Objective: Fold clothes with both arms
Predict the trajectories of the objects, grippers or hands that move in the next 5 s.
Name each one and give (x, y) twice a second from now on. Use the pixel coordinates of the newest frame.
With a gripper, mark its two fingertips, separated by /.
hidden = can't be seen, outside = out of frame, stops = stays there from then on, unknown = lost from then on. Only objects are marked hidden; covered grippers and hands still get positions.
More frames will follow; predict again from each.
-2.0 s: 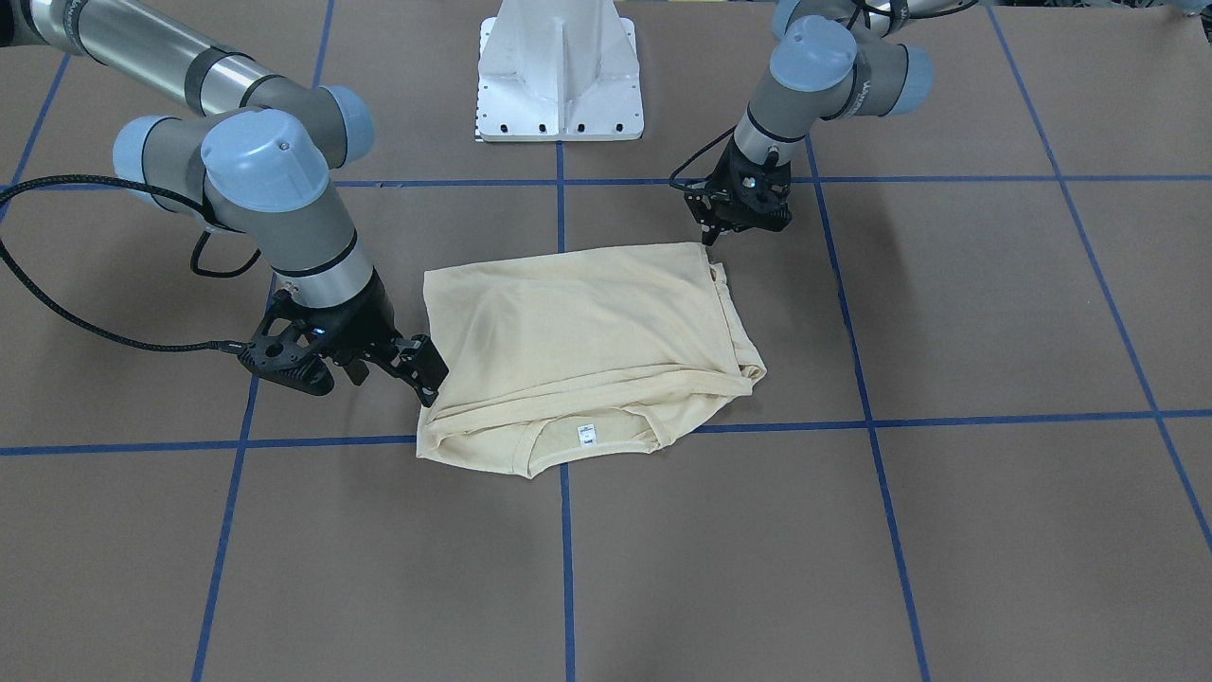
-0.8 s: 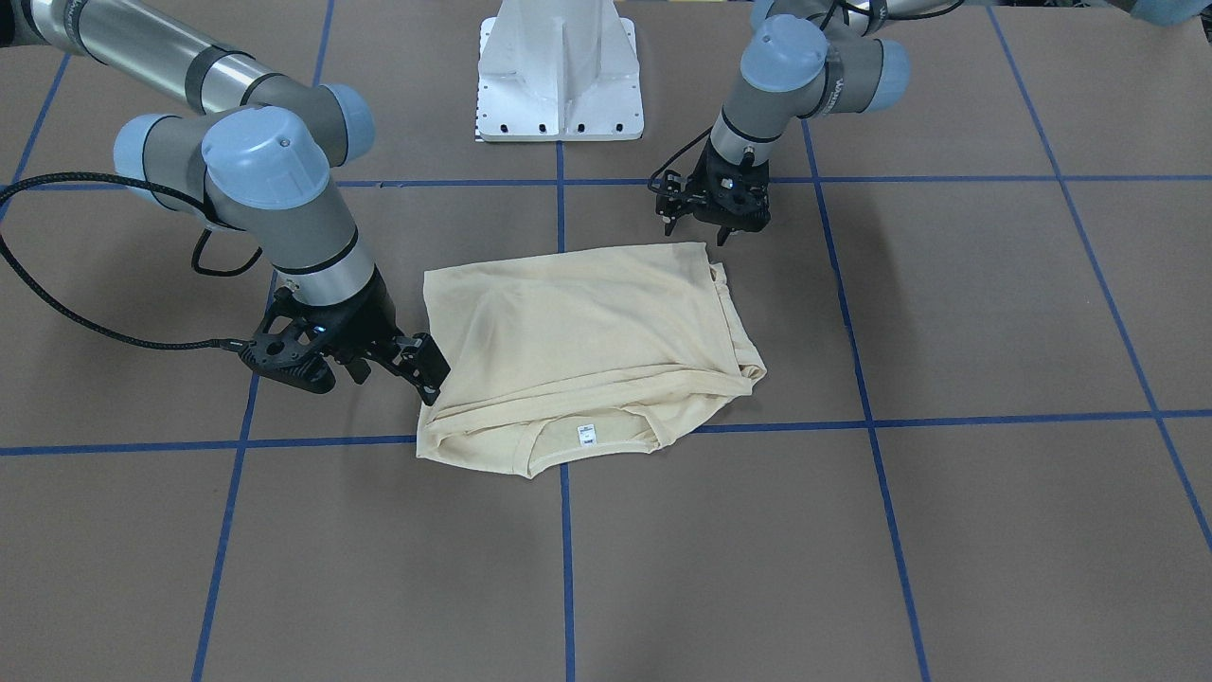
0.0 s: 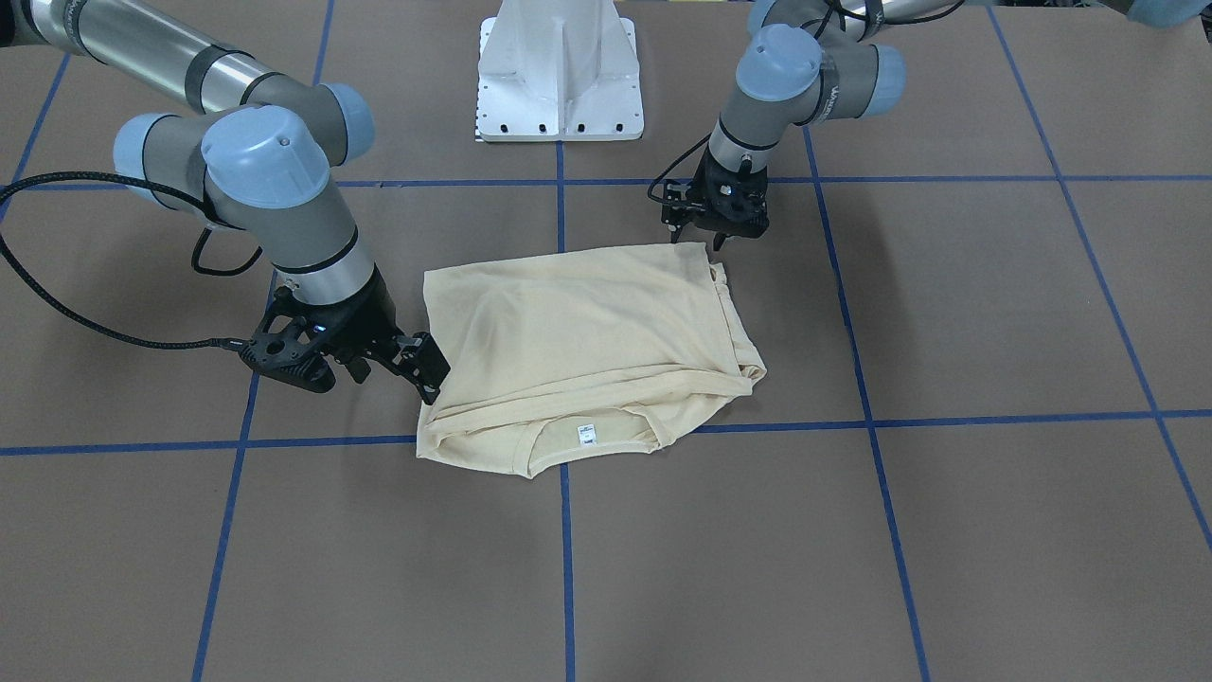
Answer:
cream folded T-shirt: (583, 352) (583, 352) (583, 352) (584, 353) (586, 353) (593, 358) (633, 384) (665, 408) (673, 425) (681, 442) (687, 455)
robot's left gripper: (714, 248)/(676, 241) (707, 247)/(674, 241) (697, 247)/(680, 244) (693, 248)/(693, 247) (699, 250)/(699, 250) (733, 258)/(733, 258) (815, 347)/(814, 347) (831, 501)/(830, 501) (858, 570)/(855, 569) (890, 512)/(821, 486) (886, 488)/(810, 461)
robot's right gripper: (431, 399)/(367, 379) (431, 399)/(367, 379) (431, 398)/(367, 379) (431, 398)/(368, 379) (433, 396)/(369, 377) (434, 395)/(370, 376) (437, 394)/(373, 375) (441, 392)/(377, 374) (446, 391)/(382, 373) (498, 387)/(434, 369) (584, 405)/(525, 385)

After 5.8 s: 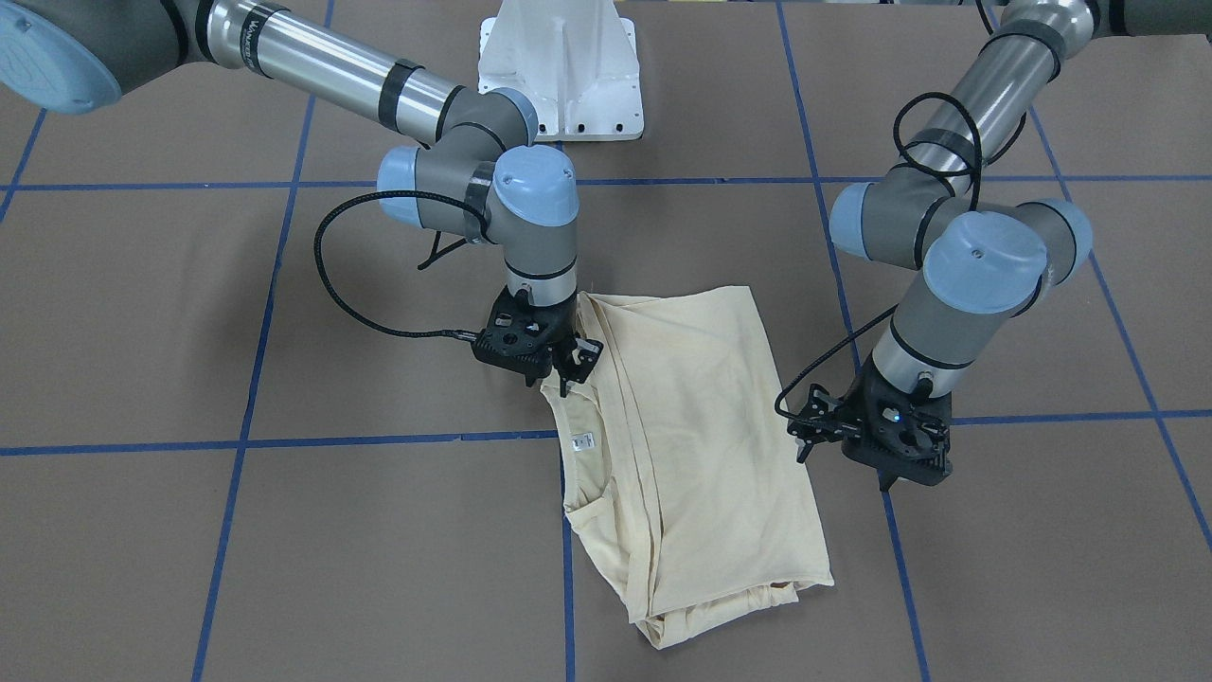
cream folded T-shirt: (687, 455) (682, 453) (677, 451) (622, 411) (606, 400) stops
robot's left gripper: (880, 484)/(805, 458) (879, 484)/(804, 458) (877, 483)/(802, 457) (875, 482)/(801, 456) (874, 481)/(799, 455) (871, 477)/(796, 449) (866, 473)/(792, 445) stops
robot's right gripper: (563, 393)/(532, 383) (552, 389)/(545, 387) (529, 370)/(529, 370) (488, 305)/(487, 304) (505, 321)/(471, 313) (555, 368)/(492, 348) (568, 401)/(503, 381) (569, 420)/(501, 404) (572, 429)/(504, 415) (570, 433)/(503, 421) (570, 437)/(503, 425)

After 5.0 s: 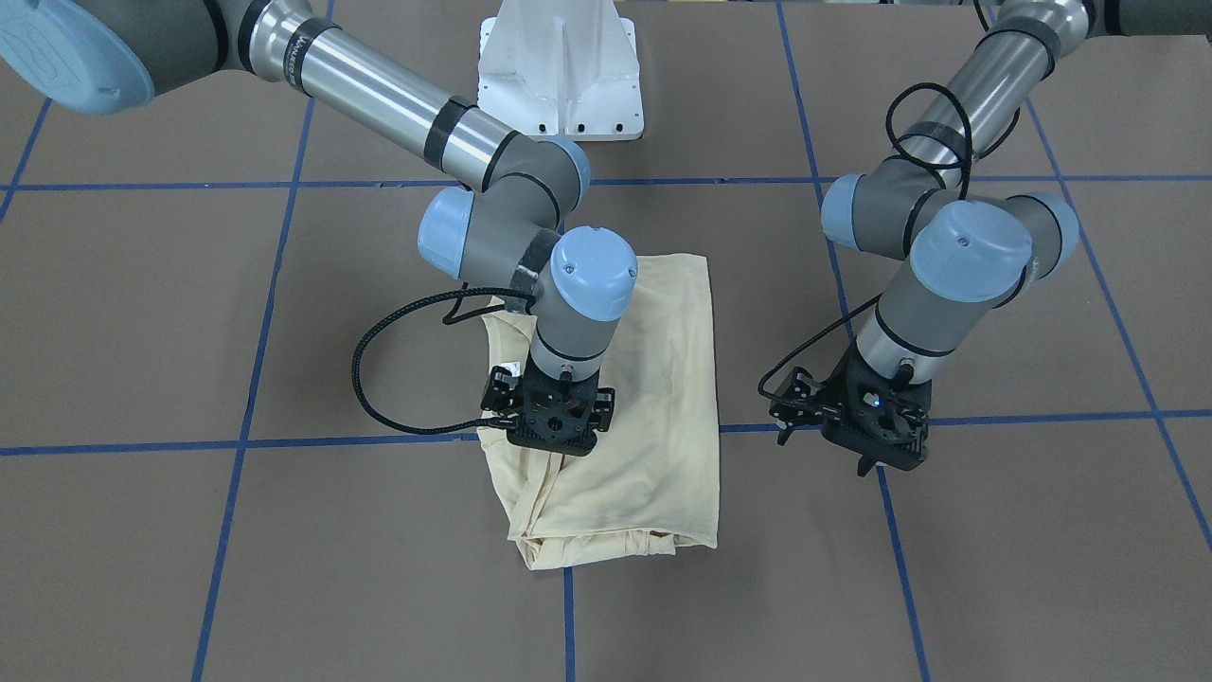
robot's left gripper: (857, 469)/(785, 440) (857, 468)/(784, 440) (857, 468)/(784, 440) (857, 469)/(785, 440) (857, 469)/(785, 440) (857, 469)/(785, 440) (857, 468)/(785, 440) (857, 468)/(785, 439) (856, 468)/(784, 439) (855, 468)/(783, 439) (840, 423)/(770, 397)
robot's right gripper: (570, 437)/(503, 425) (566, 438)/(500, 426) (555, 433)/(489, 423) (521, 419)/(453, 413) (465, 419)/(395, 416) (493, 397)/(420, 392) (563, 346)/(497, 336) (570, 324)/(507, 313) (545, 317)/(483, 304) (478, 287)/(414, 277) (488, 267)/(422, 259)

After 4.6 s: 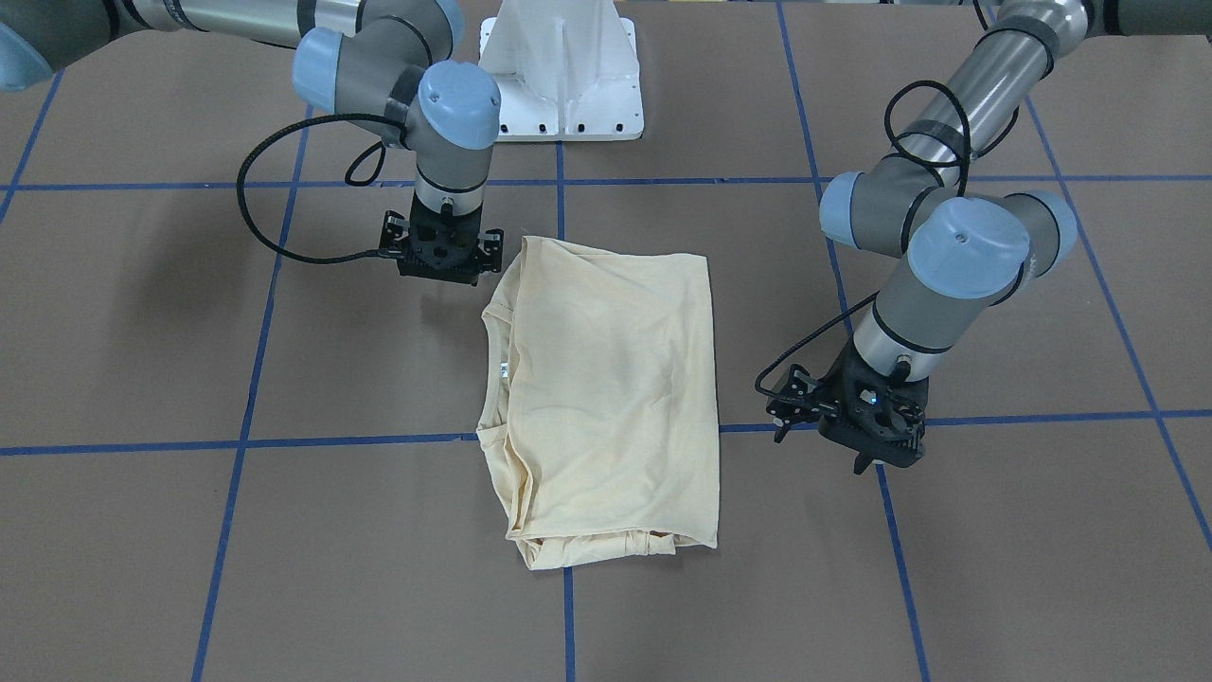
robot's left gripper: (854, 467)/(782, 438) (828, 401)/(759, 375) (759, 304)/(698, 287) (728, 276)/(675, 267) (707, 274)/(685, 271) (709, 273)/(687, 270) (713, 273)/(684, 269) (710, 273)/(684, 269) (706, 270)/(682, 266) (696, 268)/(690, 267) (692, 266)/(691, 266)
robot's right gripper: (471, 281)/(406, 272) (494, 266)/(428, 258) (498, 269)/(436, 261) (496, 272)/(437, 262) (496, 272)/(438, 262) (499, 270)/(440, 260) (500, 269)/(441, 260) (500, 269)/(442, 259) (500, 269)/(441, 260) (503, 267)/(445, 257) (509, 269)/(460, 253)

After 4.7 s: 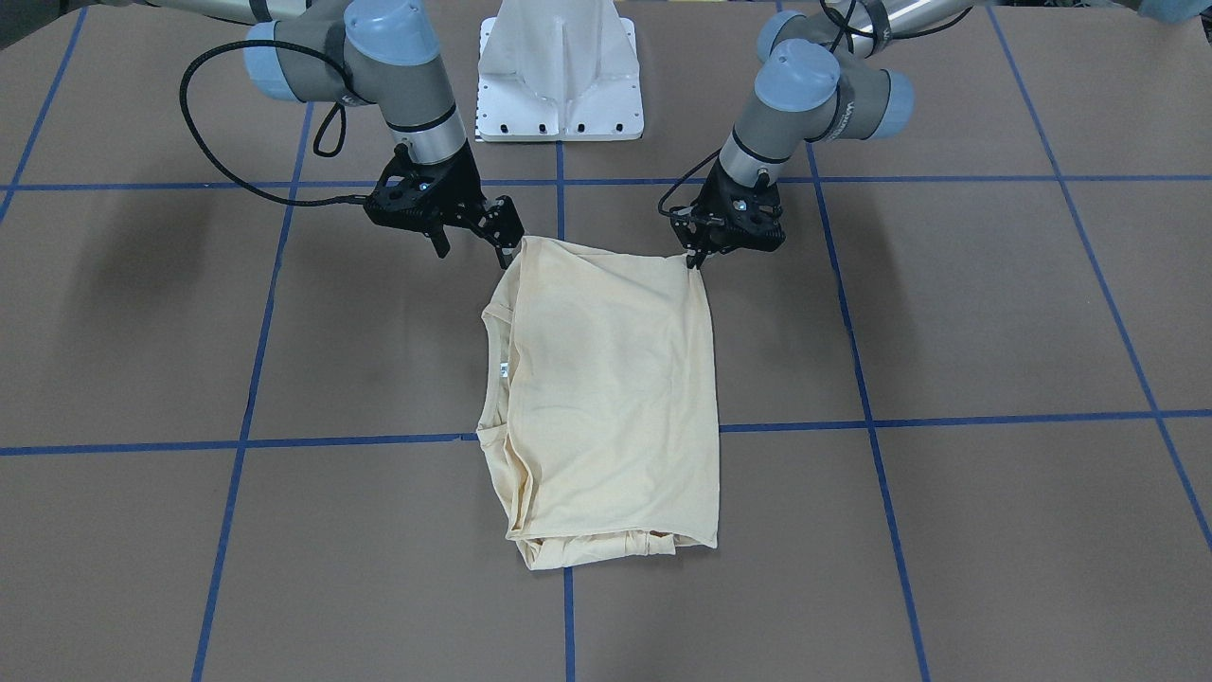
cream folded T-shirt: (606, 400) (606, 400) (606, 400) (606, 400) (606, 400) (605, 395) (603, 387) (601, 379) (583, 287) (568, 218) (572, 256)
robot's left gripper: (693, 267)/(692, 267) (691, 265)/(690, 265) (690, 264)/(689, 264) (690, 264)/(689, 264) (690, 264)/(689, 264) (690, 264)/(689, 264) (689, 262)/(687, 261) (675, 243)/(674, 242) (643, 134)/(641, 133) (653, 73)/(651, 73) (655, 169)/(654, 169)
robot's right gripper: (507, 266)/(451, 253) (512, 275)/(470, 257) (529, 289)/(494, 270) (532, 283)/(502, 267) (527, 279)/(508, 269) (527, 275)/(519, 270) (532, 270)/(531, 269) (528, 261)/(527, 260) (495, 155)/(494, 154) (475, 112)/(473, 111) (484, 217)/(483, 216)

